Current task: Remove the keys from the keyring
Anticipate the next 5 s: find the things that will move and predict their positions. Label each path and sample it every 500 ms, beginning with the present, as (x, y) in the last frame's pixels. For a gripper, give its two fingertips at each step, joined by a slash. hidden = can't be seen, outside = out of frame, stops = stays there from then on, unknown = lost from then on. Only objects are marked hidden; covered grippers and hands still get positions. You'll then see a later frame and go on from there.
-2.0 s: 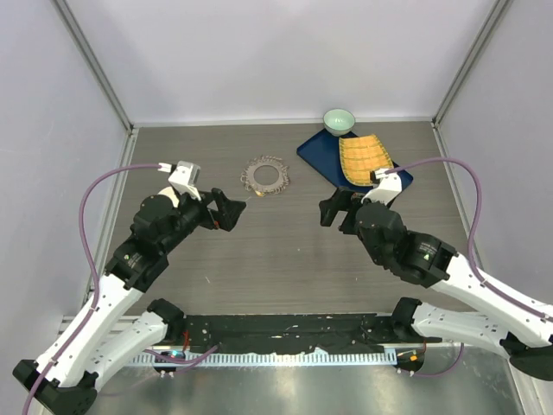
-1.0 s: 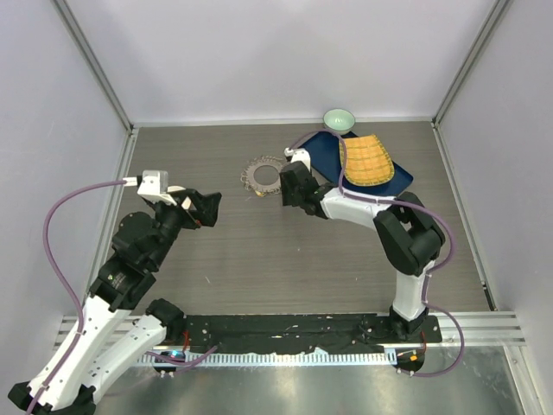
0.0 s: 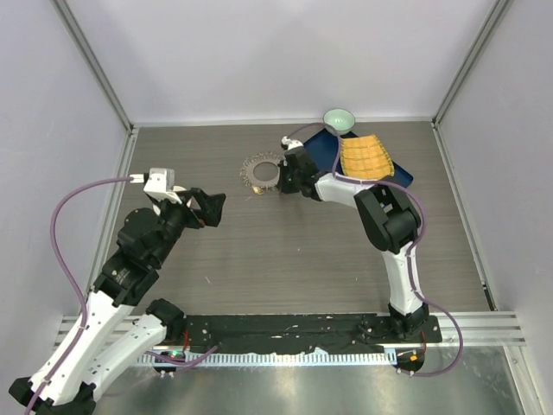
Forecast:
metal disc with keyrings: (264, 172) (284, 198) (290, 221) (285, 230) (284, 238) (284, 239) (284, 239) (283, 239) (285, 236) (298, 239) (309, 248)
key with yellow tag: (257, 190) (280, 215) (280, 243) (277, 241) (271, 241) (270, 242) (270, 242) (270, 242) (272, 239) hidden hidden
robot's right gripper: (280, 187)/(280, 187) (291, 186)/(291, 186) (296, 208)/(296, 208) (276, 205)/(276, 205) (267, 215)/(282, 211) (273, 237)/(283, 232) (267, 240)/(278, 236) (267, 239)/(274, 236) (274, 232)/(274, 232) (278, 220)/(278, 220) (292, 241)/(292, 241)

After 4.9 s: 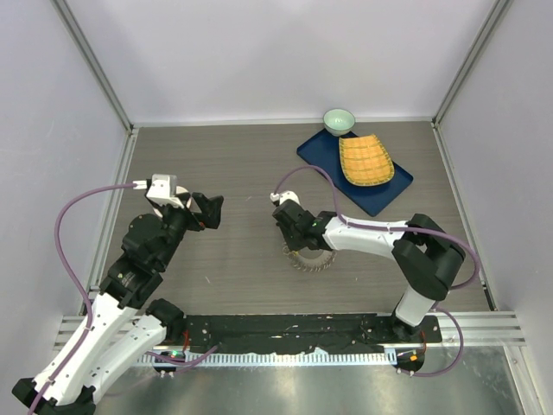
metal disc with keyrings: (309, 248) (309, 246) (310, 246) (302, 222) (296, 229) (306, 244) (291, 250) (283, 252) (286, 261) (284, 273) (276, 271)
key with yellow tag: hidden hidden hidden hidden (316, 227) (311, 230) (303, 232) (297, 237) (294, 247) (293, 251) (290, 251)
robot's left gripper: (190, 193)/(221, 195) (191, 193)/(222, 196) (194, 193)/(225, 196) (208, 196)/(238, 203) (239, 202)/(257, 220) (266, 214)/(272, 240) (279, 223)/(281, 249) (276, 233)/(272, 262) (280, 240)/(275, 258) (284, 246)/(278, 260) (283, 255)/(279, 263)
robot's right gripper: (293, 242)/(293, 242) (288, 244)/(291, 243) (293, 235)/(293, 235) (309, 204)/(309, 204) (314, 213)/(314, 213) (308, 229)/(308, 229) (300, 231)/(300, 231) (292, 235)/(292, 235) (290, 247)/(290, 247) stops

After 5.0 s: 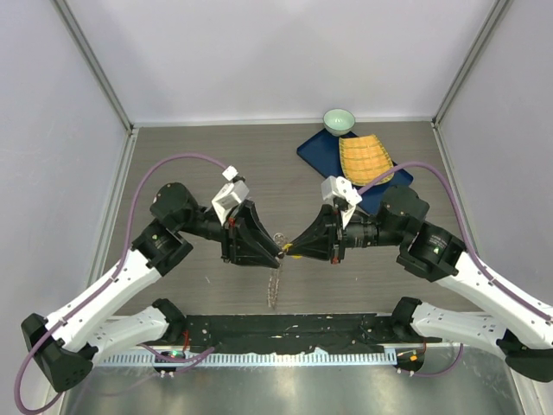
metal disc with keyrings: (276, 271) (281, 264) (288, 258) (289, 258) (284, 257) (283, 258) (283, 261) (284, 263) (286, 265) (285, 256) (279, 257)
key with yellow tag: (290, 251) (295, 248) (301, 252) (299, 253) (296, 247) (296, 245) (298, 244) (299, 244) (299, 245) (300, 245) (295, 242)
robot's left gripper: (283, 256)/(279, 264) (284, 254)/(284, 254) (283, 246)/(283, 246) (285, 239)/(285, 240) (283, 239)/(283, 239) (282, 240)/(282, 241) (282, 244)/(282, 244) (283, 247)/(283, 248) (285, 252)/(285, 252) (282, 241)/(282, 241) (276, 234)/(276, 234)
robot's right gripper: (287, 247)/(287, 247) (290, 246)/(290, 246) (297, 250)/(297, 250) (295, 251)/(295, 251) (292, 244)/(292, 244) (292, 241)/(292, 241) (295, 239)/(295, 239) (296, 240)/(296, 240) (295, 241)/(295, 241) (299, 241)/(299, 241) (293, 238)/(293, 238)

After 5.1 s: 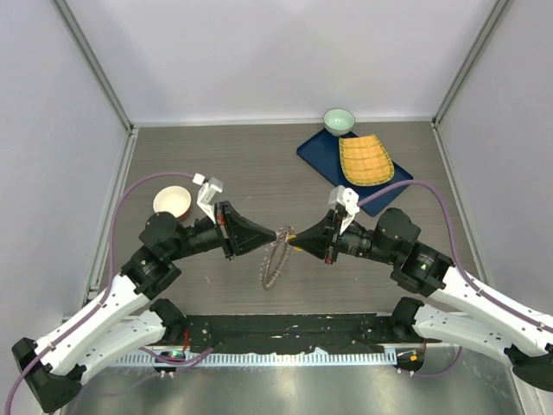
metal disc with keyrings: (276, 258) (273, 254) (292, 244) (294, 256) (293, 262) (292, 266) (291, 269) (293, 271) (292, 273) (303, 267) (302, 255)
key with yellow tag: (294, 241) (290, 239) (298, 230) (303, 238) (304, 245) (305, 248) (303, 249) (304, 248) (305, 247) (309, 240) (310, 240)
robot's left gripper: (274, 233)/(274, 233) (272, 230)/(272, 230) (271, 229)/(278, 247) (281, 226)/(282, 253) (288, 239)/(281, 263) (297, 242)/(289, 263) (297, 251)/(293, 260) (297, 253)/(294, 259) (297, 255)/(297, 256) (302, 246)/(302, 246) (300, 232)/(300, 232)
robot's right gripper: (292, 238)/(292, 238) (286, 236)/(286, 236) (295, 227)/(295, 227) (301, 237)/(301, 237) (302, 245)/(302, 245) (301, 246)/(301, 246) (301, 247)/(301, 247) (301, 246)/(301, 246) (301, 244)/(301, 244) (306, 238)/(306, 238) (311, 238)/(311, 238)

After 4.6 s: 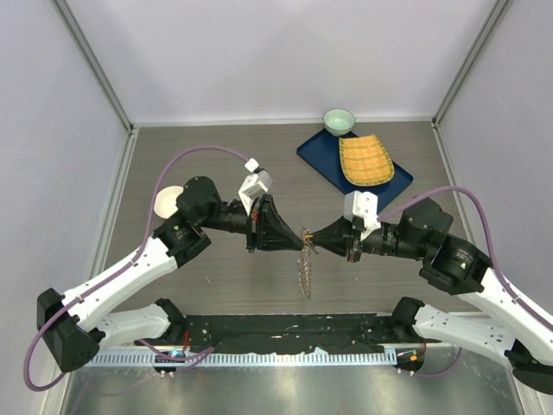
metal disc with keyrings: (305, 264) (301, 253) (298, 247) (299, 250) (300, 256) (302, 262) (299, 262) (299, 263) stops
robot's left gripper: (303, 244)/(303, 244) (300, 230)/(300, 230) (296, 229)/(296, 229) (297, 231)/(297, 231) (297, 234)/(297, 234) (298, 242)/(298, 242) (299, 244)/(299, 244) (299, 246)/(299, 246) (297, 248)/(297, 248) (297, 247)/(297, 247) (301, 243)/(301, 243)
robot's right gripper: (307, 237)/(307, 237) (310, 239)/(310, 239) (307, 241)/(307, 241) (305, 239)/(305, 239) (304, 236)/(304, 236) (307, 235)/(307, 235) (308, 234)/(308, 234) (307, 236)/(307, 236) (301, 237)/(301, 237) (299, 237)/(299, 236) (302, 233)/(305, 226)

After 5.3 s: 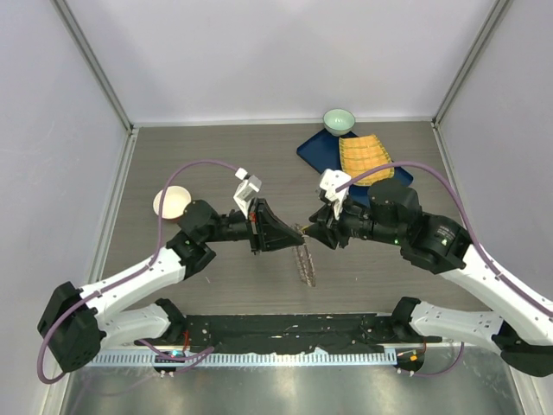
metal disc with keyrings: (304, 257) (308, 258) (309, 257) (310, 256) (308, 256) (307, 256) (308, 256) (308, 258) (306, 258) (306, 265) (314, 278)
key with yellow tag: (307, 229) (299, 227) (305, 225) (305, 223) (304, 223) (304, 224) (305, 225) (305, 225) (306, 226) (318, 236) (321, 252)
robot's left gripper: (303, 240)/(303, 240) (306, 237)/(306, 237) (307, 234)/(307, 234) (307, 232)/(307, 233) (307, 233)/(307, 233) (306, 233)/(306, 233) (306, 234)/(306, 234) (306, 234)/(306, 234) (306, 234)/(306, 235) (301, 223)/(302, 247) (294, 231)/(294, 258)
robot's right gripper: (304, 230)/(309, 219) (303, 222)/(310, 205) (309, 213)/(318, 198) (324, 221)/(329, 214) (308, 238)/(313, 231) (312, 231)/(317, 225) (312, 230)/(315, 227) (312, 231)/(314, 228) (311, 232)/(311, 232) (313, 245)/(313, 245) (318, 271)/(318, 271)

